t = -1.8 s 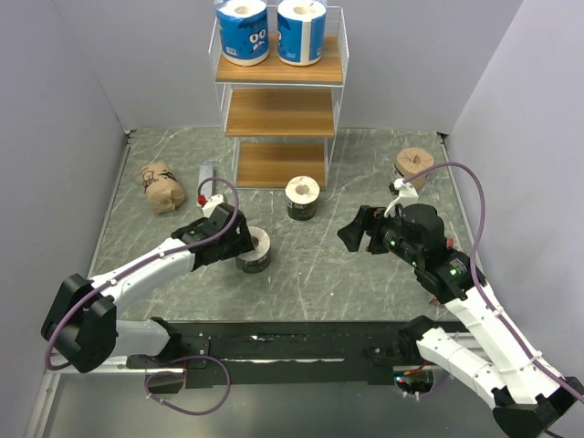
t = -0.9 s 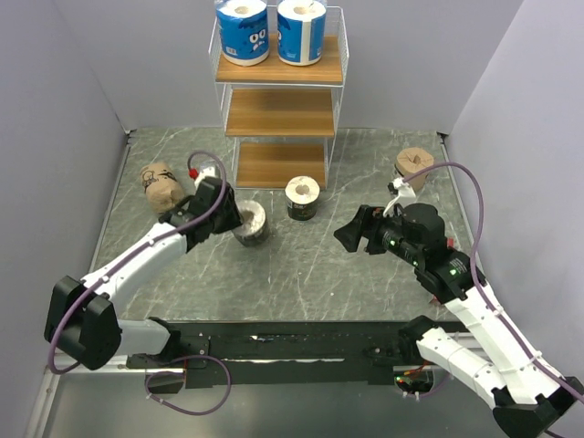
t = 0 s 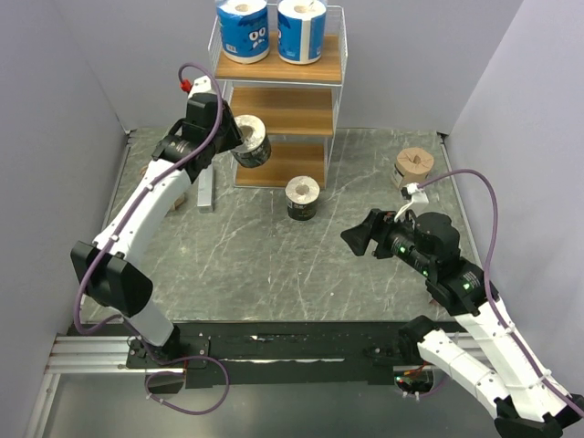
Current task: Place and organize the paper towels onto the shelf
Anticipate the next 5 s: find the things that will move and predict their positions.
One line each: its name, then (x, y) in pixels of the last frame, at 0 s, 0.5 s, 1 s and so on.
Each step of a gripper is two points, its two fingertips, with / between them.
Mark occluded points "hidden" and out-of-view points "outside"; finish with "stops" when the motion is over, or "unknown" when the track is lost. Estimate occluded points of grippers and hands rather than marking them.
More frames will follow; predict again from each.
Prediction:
black-wrapped paper roll: (250, 141) (250, 140) (247, 122) (249, 117) (251, 113) (251, 112) (248, 113) (248, 112) (248, 108) (248, 105) (248, 103)
robot's left gripper: (229, 136)/(240, 133) (228, 138)/(239, 134) (224, 124)/(235, 119) (228, 110)/(239, 106) (230, 108)/(242, 103) (229, 102)/(244, 96) (222, 98)/(244, 91) (232, 117)/(247, 114) (247, 115)/(262, 114) (251, 108)/(267, 107) (252, 113)/(270, 113)

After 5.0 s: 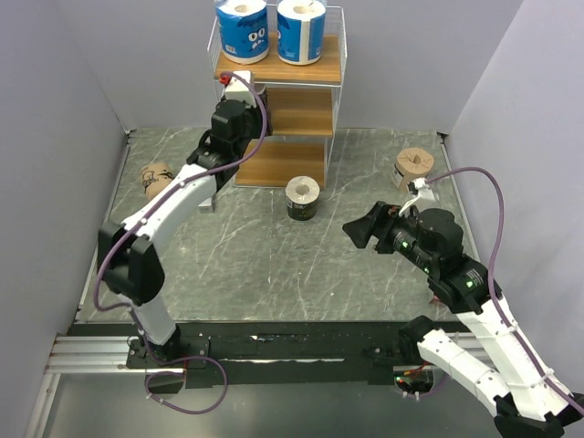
black-wrapped paper roll: (302, 198) (302, 198) (302, 198) (302, 198) (302, 198) (301, 198) (302, 182) (303, 152) (300, 116) (297, 106) (296, 110)
robot's left gripper: (252, 113)/(270, 113) (195, 146)/(231, 148) (183, 208)/(217, 207) stops
robot's right gripper: (344, 225)/(368, 227) (324, 198)/(348, 208) (310, 179)/(333, 191) (309, 190)/(328, 202) (307, 191)/(324, 203) (307, 193)/(319, 202) (308, 189)/(319, 198) (312, 150)/(322, 159) (310, 111)/(319, 122) (307, 106)/(316, 117) (306, 91)/(319, 108)

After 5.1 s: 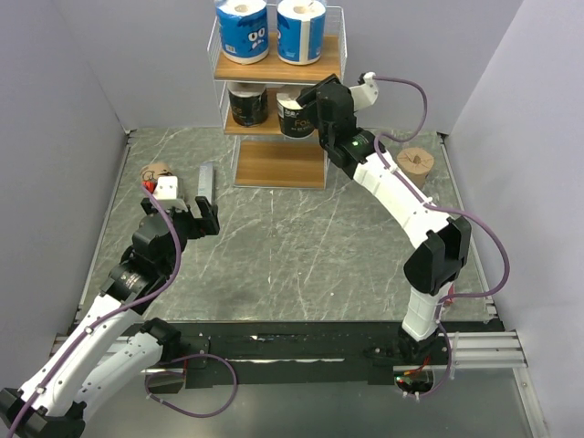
robot's right gripper: (304, 90)/(317, 106) (298, 96)/(318, 109) (289, 131)/(300, 135) (286, 122)/(296, 126) (287, 110)/(298, 114) (287, 122)/(302, 126) (337, 155)/(370, 157) (406, 157)/(432, 174) (427, 158)/(438, 173) (424, 157)/(435, 173) (422, 158)/(432, 174)

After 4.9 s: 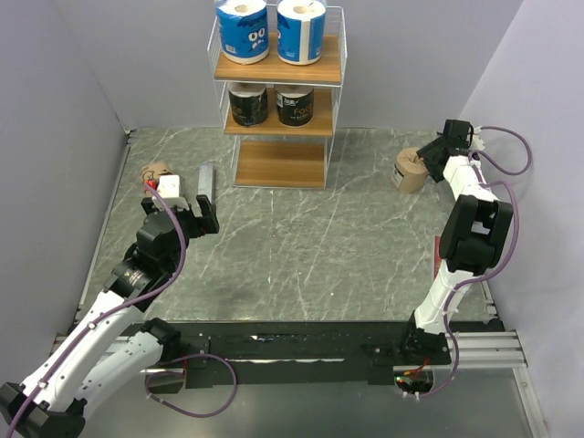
brown-wrapped paper roll: (412, 170) (412, 171) (379, 183) (335, 217) (314, 240) (322, 242) (343, 237) (357, 233) (357, 233) (357, 233) (344, 233)
robot's left gripper: (179, 207)/(214, 205) (180, 207)/(214, 205) (180, 207)/(214, 205) (187, 208)/(220, 207) (221, 221)/(249, 217) (261, 228)/(281, 224) (269, 231)/(291, 228) (251, 216)/(277, 215) (207, 197)/(240, 200) (202, 205)/(235, 209) (199, 204)/(232, 207)
robot's right gripper: (422, 158)/(432, 174) (418, 166)/(426, 179) (387, 181)/(394, 188) (312, 230)/(319, 234) (336, 230)/(354, 236) (337, 232)/(354, 236) (364, 239)/(375, 245) (383, 240)/(396, 247) (375, 219)/(392, 229) (361, 224)/(379, 232) (353, 229)/(364, 234)

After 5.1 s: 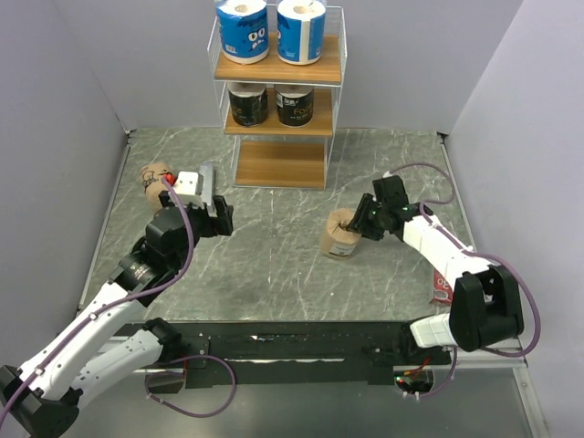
brown-wrapped paper roll: (341, 234) (296, 194) (292, 174) (296, 160) (301, 163) (302, 167) (302, 166) (302, 164) (302, 163) (303, 159) (304, 155)
robot's left gripper: (197, 203)/(231, 206) (190, 202)/(225, 204) (183, 202)/(218, 201) (181, 201)/(216, 200) (181, 201)/(216, 200) stops
robot's right gripper: (348, 229)/(358, 234) (305, 192)/(312, 197) (301, 177)/(305, 186) (305, 158)/(309, 168) (308, 161)/(312, 172) (304, 153)/(312, 168) (302, 155)/(315, 167) (289, 185)/(296, 182) (293, 185)/(296, 181) (300, 174)/(302, 171) (302, 167)/(304, 164)

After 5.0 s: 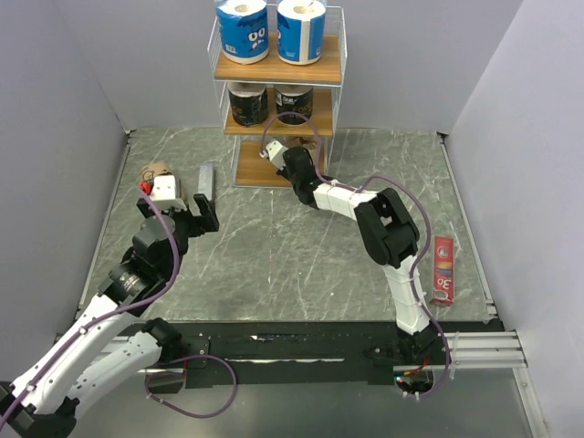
brown-wrapped paper roll with black print: (162, 187) (162, 187) (162, 187) (162, 187) (162, 187) (162, 189) (162, 194) (158, 189) (158, 189) (160, 191) (171, 201)
robot's left gripper: (177, 203)/(212, 201) (172, 204)/(206, 197) (140, 200)/(174, 193) (131, 163)/(160, 152) (153, 182)/(172, 174) (156, 189)/(175, 181) (168, 219)/(188, 209) (127, 184)/(152, 170) (146, 174)/(165, 165) (155, 185)/(173, 175) (176, 233)/(197, 221)
robot's right gripper: (302, 167)/(304, 164) (295, 184)/(298, 180) (283, 206)/(308, 183) (286, 220)/(312, 198) (283, 226)/(308, 203) (285, 225)/(310, 202) (288, 226)/(313, 204) (289, 228)/(315, 207) (291, 228)/(316, 207) stops

